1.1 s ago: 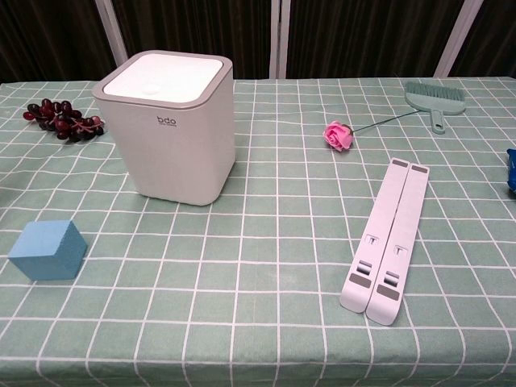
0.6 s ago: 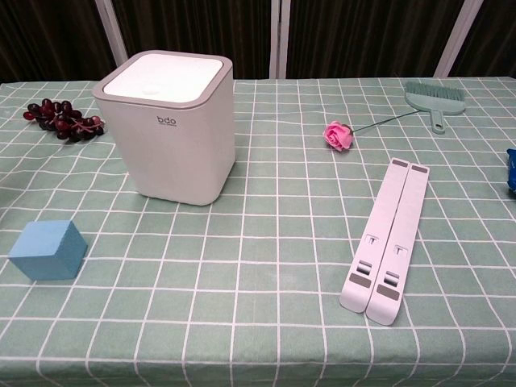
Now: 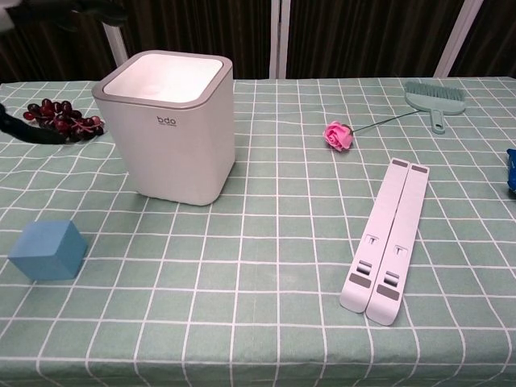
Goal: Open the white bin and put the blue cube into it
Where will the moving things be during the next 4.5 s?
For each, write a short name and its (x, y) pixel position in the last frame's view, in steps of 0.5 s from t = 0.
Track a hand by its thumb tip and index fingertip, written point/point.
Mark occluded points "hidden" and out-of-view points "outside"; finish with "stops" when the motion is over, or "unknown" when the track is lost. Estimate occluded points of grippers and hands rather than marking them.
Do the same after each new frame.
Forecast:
blue cube: (48, 250) (48, 250) (48, 250) (48, 250) (48, 250) (46, 249) (30, 204) (39, 39) (159, 28) hidden
white bin lid: (164, 77) (163, 75) (162, 56) (180, 37) stops
black and white robot hand: (64, 139)/(126, 19) (112, 171)/(175, 69) (97, 152)/(158, 43) outside (12, 296)/(77, 198) (36, 288)/(78, 218) (40, 228)/(54, 180) (48, 65)/(53, 7) (142, 55)/(156, 3) (46, 65)/(79, 0)

